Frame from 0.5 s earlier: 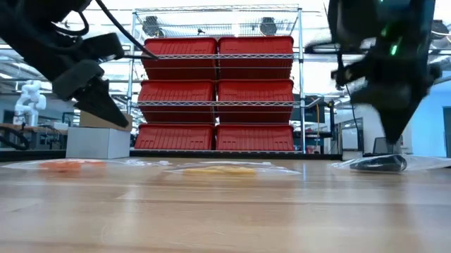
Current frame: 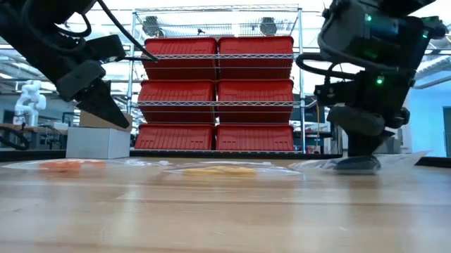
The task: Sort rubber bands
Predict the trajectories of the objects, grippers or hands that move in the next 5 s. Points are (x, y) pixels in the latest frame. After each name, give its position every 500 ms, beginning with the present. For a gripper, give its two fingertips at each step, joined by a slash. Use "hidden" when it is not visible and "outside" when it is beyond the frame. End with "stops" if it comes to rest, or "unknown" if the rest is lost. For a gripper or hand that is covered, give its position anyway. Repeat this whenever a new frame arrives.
clear bag of black rubber bands: (362, 164) (369, 165) (376, 166) (380, 167) stops
robot's left gripper: (128, 126)/(128, 126) (128, 122)/(128, 122) (120, 52)/(119, 52) (116, 26)/(116, 26) (113, 42)/(113, 42) (108, 40)/(108, 40) (122, 67)/(122, 67) (124, 75)/(124, 75) stops
robot's right gripper: (352, 173)/(352, 173) (366, 160)/(367, 159) (354, 100)/(355, 100) (338, 91)/(338, 91) (339, 62)/(339, 62) (347, 67)/(347, 67) (343, 73)/(343, 73) (338, 91)/(338, 91) (338, 94)/(338, 94) (341, 72)/(341, 72) (341, 75)/(341, 75)

